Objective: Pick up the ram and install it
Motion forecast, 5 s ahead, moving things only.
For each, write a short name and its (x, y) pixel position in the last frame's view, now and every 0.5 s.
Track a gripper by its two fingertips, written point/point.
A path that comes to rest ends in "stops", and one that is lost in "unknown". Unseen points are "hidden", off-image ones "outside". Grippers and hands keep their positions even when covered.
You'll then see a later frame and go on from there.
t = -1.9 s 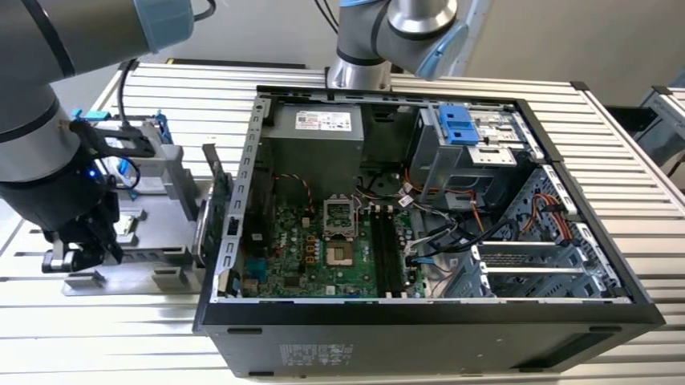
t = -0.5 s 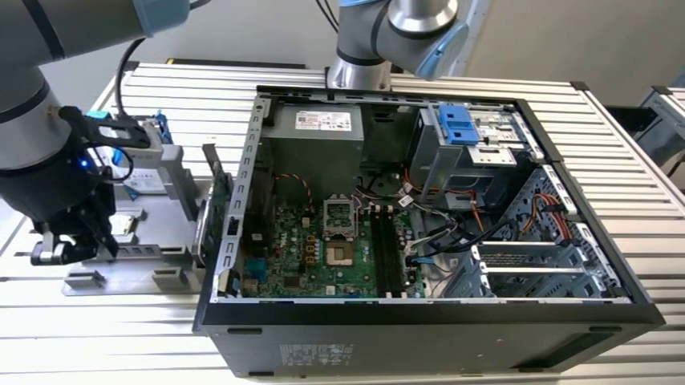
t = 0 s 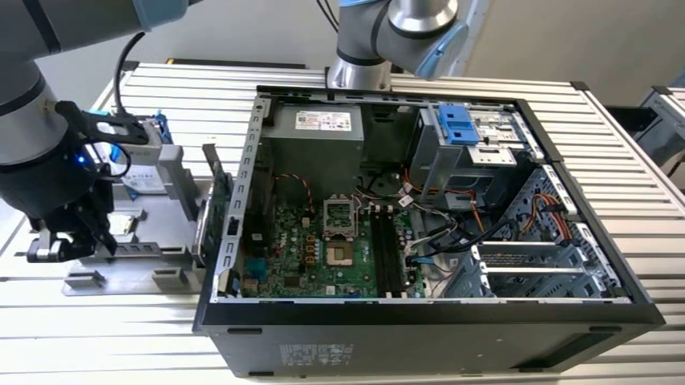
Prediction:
RAM stick: (102, 250) (100, 248) (98, 246) (98, 245) (98, 245) (98, 244) (96, 242) (94, 240) (93, 237) (91, 235) (89, 232)
gripper: (106, 251)/(106, 251) (105, 249)/(105, 249) (104, 248)/(104, 248) (104, 247)/(104, 247) (104, 247)/(104, 247) (103, 246)/(103, 246) (101, 243)/(101, 243) (99, 241)/(99, 241) (97, 239)/(97, 239) (95, 236)/(95, 236) (93, 234)/(93, 234)

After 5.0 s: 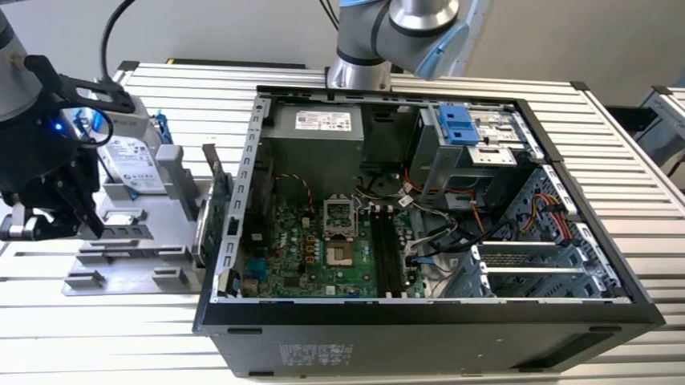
RAM stick: (89, 232) (87, 229) (86, 229) (84, 227) (83, 224) (81, 222) (80, 220) (79, 218) (77, 215) (75, 213) (72, 209)
gripper: (93, 234)/(93, 234) (91, 232)/(91, 232) (90, 231)/(90, 231) (89, 229)/(89, 229) (88, 227)/(88, 227) (85, 224)/(85, 224) (83, 222)/(83, 222) (82, 220)/(82, 220) (80, 217)/(80, 217) (78, 214)/(78, 214) (75, 211)/(75, 211)

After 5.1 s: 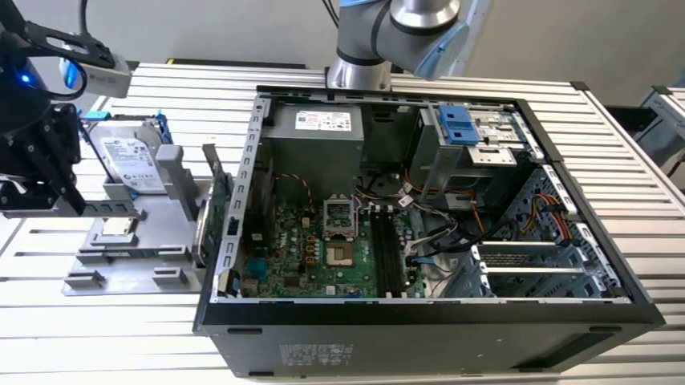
RAM stick: (72, 209) (69, 205) (66, 201) (63, 198) (60, 194) (58, 191) (56, 188) stops
gripper: (74, 210)/(74, 210) (71, 207)/(71, 207) (69, 203)/(69, 203) (66, 200)/(66, 200) (63, 196)/(63, 196) (60, 192)/(60, 192) (58, 189)/(58, 189) stops

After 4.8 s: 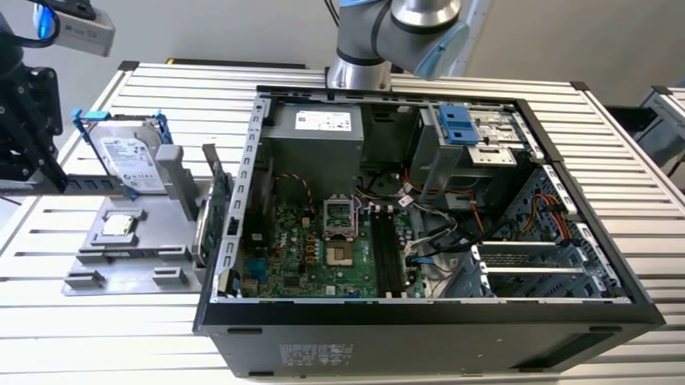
RAM stick: (53, 185) (58, 185) (63, 185) (67, 185) (73, 185) (79, 186) (84, 186) (87, 186) (91, 186) (94, 186) (97, 186)
gripper: (56, 187)/(56, 187) (63, 187)/(63, 187) (68, 187)/(68, 187) (73, 187)/(73, 187) (78, 187)/(78, 187) (85, 187)/(85, 187) (91, 187)/(91, 187) (96, 187)/(96, 187) (102, 187)/(102, 187) stops

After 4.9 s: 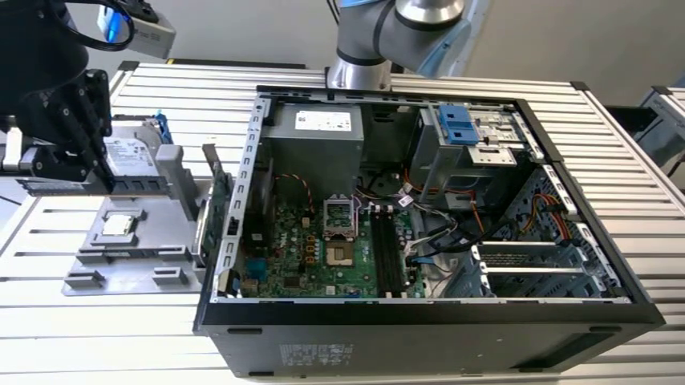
RAM stick: (96, 186) (101, 186) (105, 186) (109, 186) (114, 186) (120, 186) (126, 186) (134, 186) (141, 187) (148, 187) (156, 187)
gripper: (104, 187)/(104, 187) (105, 187)/(105, 187) (109, 187)/(109, 187) (115, 187)/(115, 187) (122, 188)/(122, 188) (129, 188)/(129, 188) (136, 188)/(136, 188) (143, 188)/(143, 188) (150, 188)/(150, 188) (157, 188)/(157, 188) (164, 188)/(164, 188)

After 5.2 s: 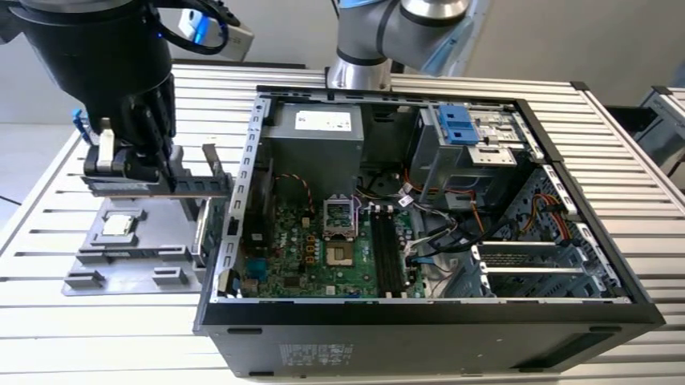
RAM stick: (158, 187) (166, 187) (173, 187) (180, 187) (189, 187) (197, 187) (205, 187) (214, 187) (222, 187) (230, 188) (239, 188)
gripper: (167, 188)/(167, 188) (174, 188)/(174, 188) (181, 188)/(181, 188) (190, 188)/(190, 188) (197, 188)/(197, 188) (205, 188)/(205, 188) (213, 188)/(213, 188) (222, 188)/(222, 188) (230, 189)/(230, 189) (238, 189)/(238, 189) (247, 189)/(247, 189)

